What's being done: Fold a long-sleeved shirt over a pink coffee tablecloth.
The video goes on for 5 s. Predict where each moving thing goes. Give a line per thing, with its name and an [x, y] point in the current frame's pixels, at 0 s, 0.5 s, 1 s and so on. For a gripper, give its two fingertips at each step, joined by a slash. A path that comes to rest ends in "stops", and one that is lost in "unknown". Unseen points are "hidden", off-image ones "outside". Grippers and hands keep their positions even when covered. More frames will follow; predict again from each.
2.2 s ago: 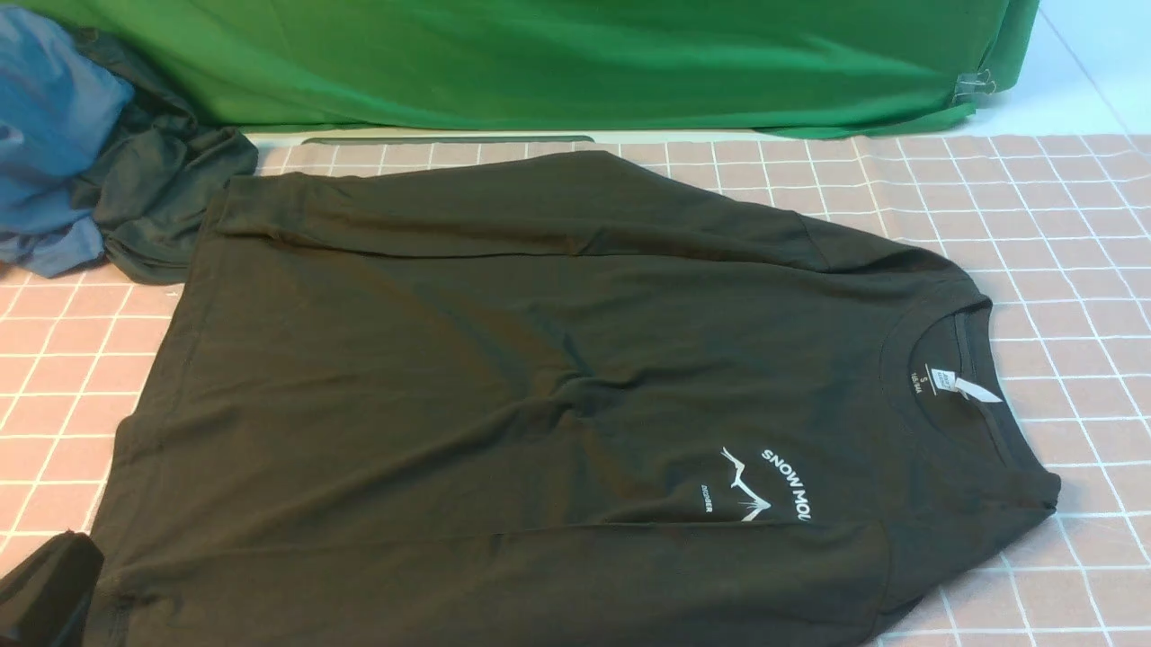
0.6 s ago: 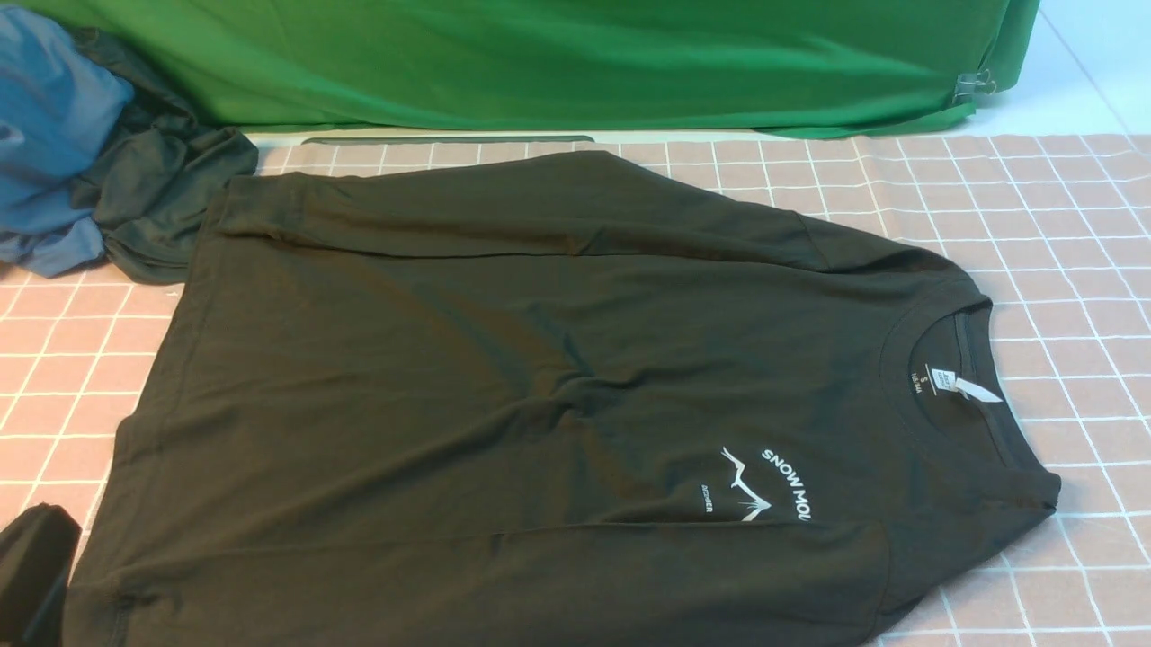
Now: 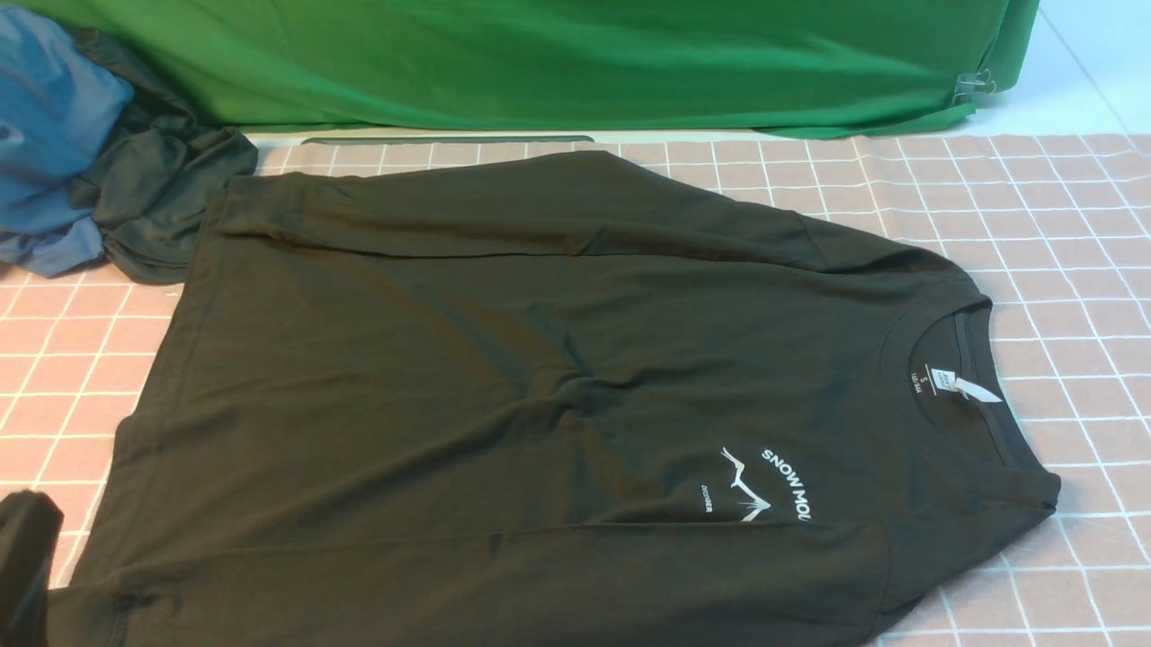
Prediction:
robot's left gripper: [33, 514]/[36, 514] outside outside [132, 412]/[135, 411] [17, 579]/[20, 578] [127, 554]/[130, 554] [124, 540]/[196, 546] [128, 564]/[209, 576] [149, 597]/[154, 597] [122, 485]/[127, 486] [150, 433]/[155, 434]
robot's right gripper: outside outside outside outside [807, 432]/[810, 427] [771, 453]/[774, 448] [735, 433]/[738, 428] [731, 428]/[735, 423] [727, 419]/[730, 414] [721, 409]/[724, 404] [713, 392]/[717, 387]

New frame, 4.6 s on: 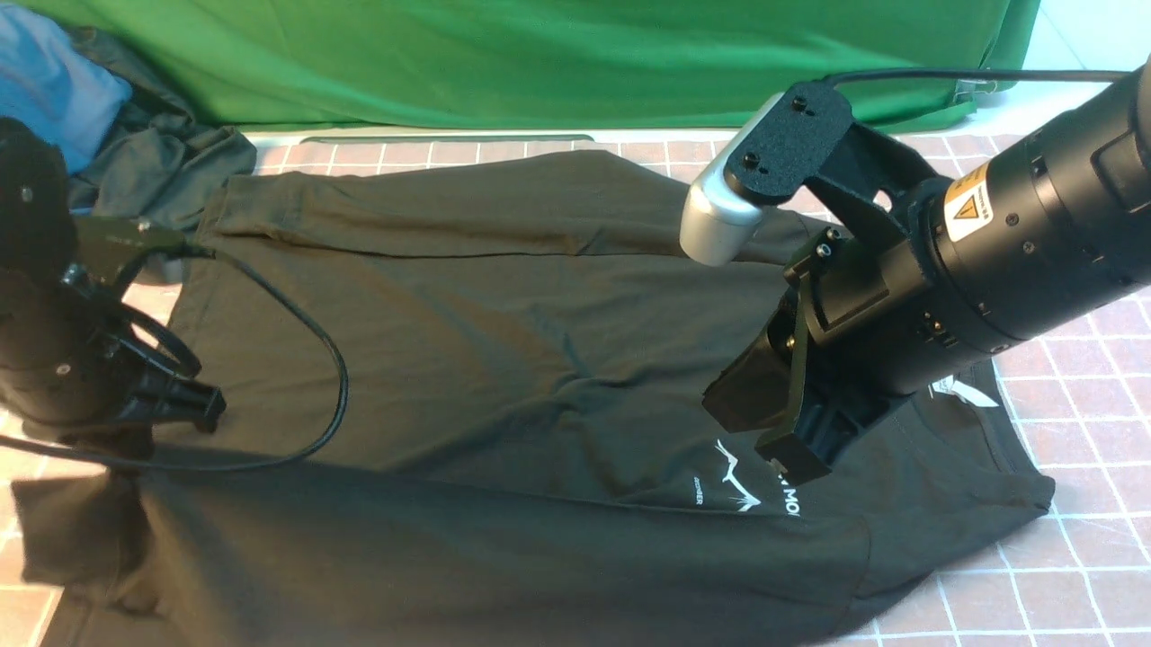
robot's left gripper: [130, 458]/[134, 459] [161, 434]/[165, 435] [181, 441]/[185, 443] [174, 312]/[179, 313] [212, 314]/[216, 316] [250, 306]/[254, 308] [197, 261]/[252, 291] [192, 385]/[196, 385] [139, 380]/[173, 366] [146, 399]/[209, 376] [171, 411]/[175, 409]
robot's right gripper: [721, 409]/[724, 403] [711, 388]/[715, 383] [705, 374]/[708, 369] [704, 374]/[708, 369] [700, 375]/[704, 370] [699, 376]/[703, 370] [698, 373]/[702, 367] [697, 373]/[702, 366] [697, 373]/[702, 366] [697, 373]/[702, 366] [693, 365]/[699, 358]

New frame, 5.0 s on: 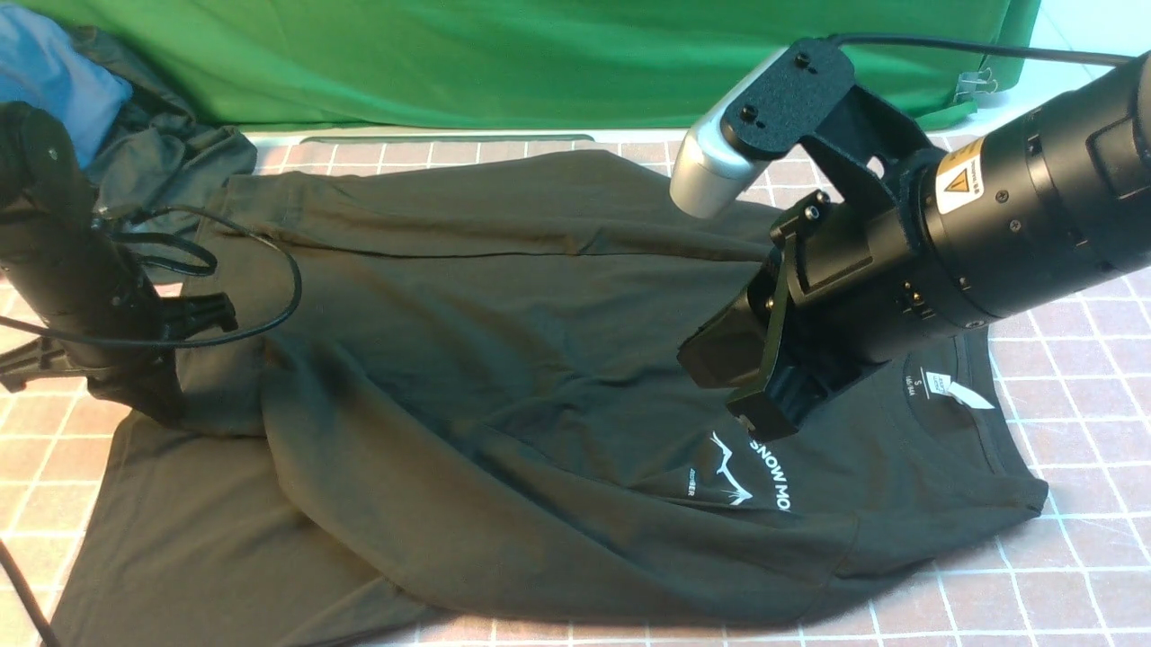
robot's left gripper: [171, 411]/[175, 409] [145, 377]/[149, 377] [144, 397]/[205, 380] [172, 422]/[229, 405] [176, 409]/[183, 408] [151, 364]/[157, 364] [114, 295]/[161, 283] [204, 168]/[238, 141] [235, 227]/[264, 198] [241, 230]/[268, 202] [258, 234]/[264, 228]
robot's right gripper: [693, 365]/[699, 358] [690, 357]/[696, 349] [690, 357]/[696, 348] [688, 353]/[695, 345] [684, 341]/[691, 333] [684, 341]/[691, 332] [683, 340]/[691, 331] [683, 340]/[690, 331] [674, 358]/[681, 350] stops

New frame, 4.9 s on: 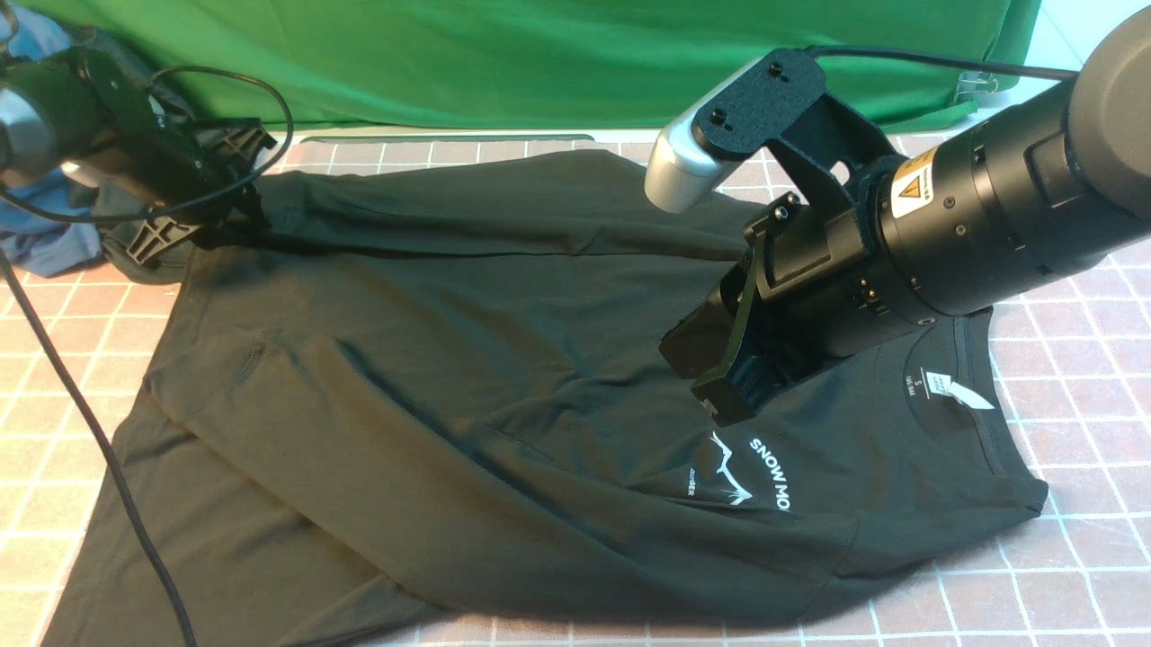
robot's left gripper: [253, 237]/[266, 224] [242, 197]/[246, 193] [207, 229]/[213, 226] [188, 336]/[195, 333] [170, 423]/[178, 420] [174, 479]/[182, 476] [120, 466]/[193, 443] [130, 479]/[133, 477] [160, 615]/[163, 614] [170, 595]/[172, 594] [170, 592]/[173, 590]
robot's right gripper: [673, 357]/[681, 348] [674, 360]/[682, 351] [676, 368]/[685, 358] [683, 387]/[692, 377] [684, 389]/[693, 378] [684, 390]/[693, 380] [697, 398]/[707, 388] [932, 413]/[949, 406] [910, 637]/[980, 611] [818, 607]/[887, 576] [839, 555]/[845, 552]

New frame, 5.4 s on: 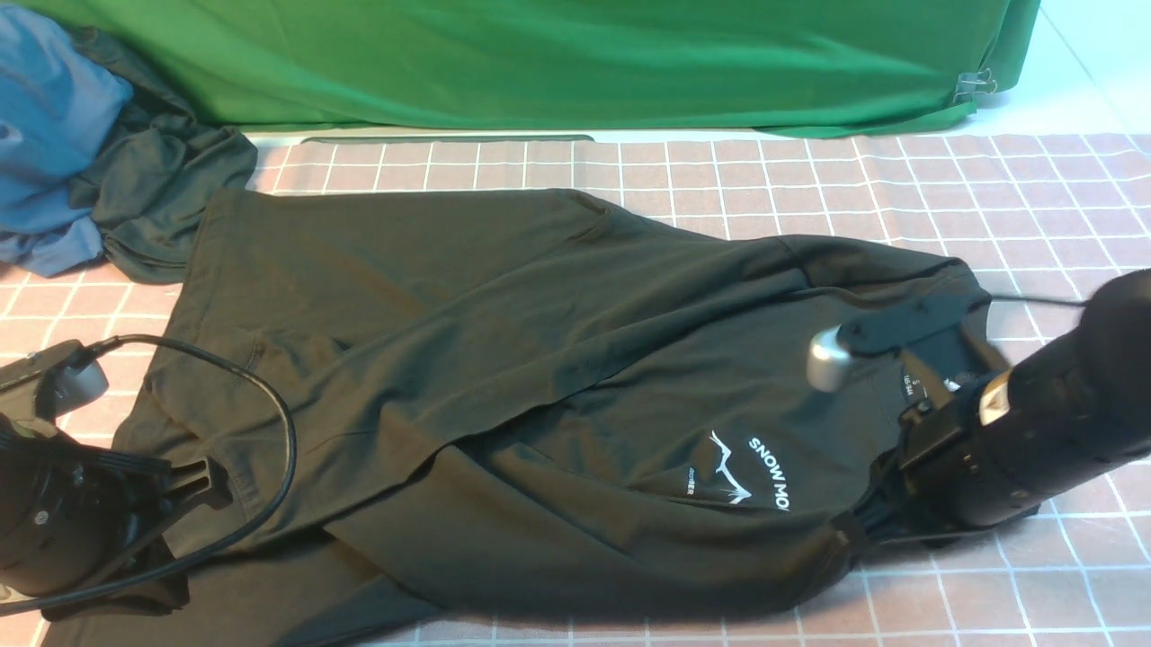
robot's left gripper: [171, 591]/[173, 590] [172, 582]/[175, 580] [174, 570]/[177, 569] [174, 570]/[177, 569] [175, 568]/[178, 567] [176, 564]/[178, 563] [176, 564]/[178, 563] [176, 566]/[178, 565] [176, 567]/[178, 566] outside/[124, 645] outside
robot's right gripper: [864, 528]/[869, 526] [842, 579]/[892, 538] [837, 541]/[845, 534] [875, 546]/[879, 542] [829, 578]/[887, 545] [840, 561]/[846, 558] [879, 581]/[884, 578] outside outside outside/[920, 625] outside/[917, 613]

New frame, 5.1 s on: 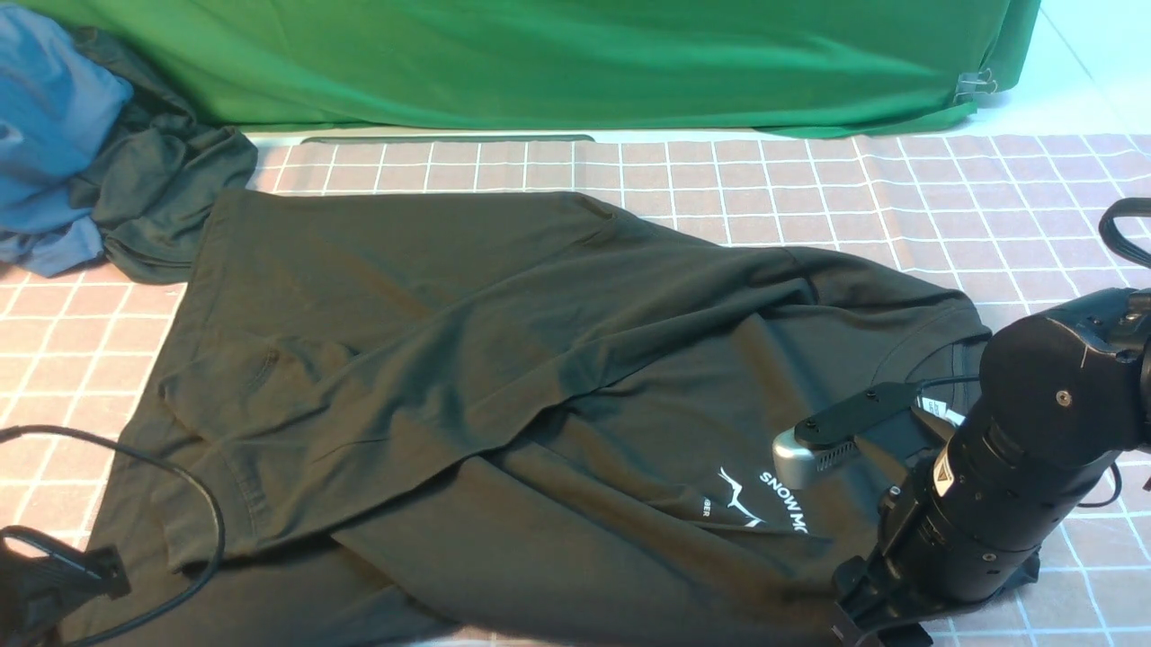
dark long-sleeved shirt: [536, 440] [536, 440] [536, 440] [534, 441] [532, 442] [532, 442] [531, 442] [543, 440] [563, 453] stops
robot's left gripper: outside outside outside outside outside [10, 627]/[15, 625] [25, 623]/[30, 620] outside outside outside outside
robot's right gripper: outside/[914, 609] [848, 645]/[907, 600] [847, 644]/[906, 599] [846, 643]/[905, 598] [919, 633]/[979, 585] [844, 634]/[926, 600] [834, 628]/[882, 610] [916, 581]/[925, 575] [988, 569]/[998, 564] [977, 572]/[1005, 557] [967, 561]/[998, 545]

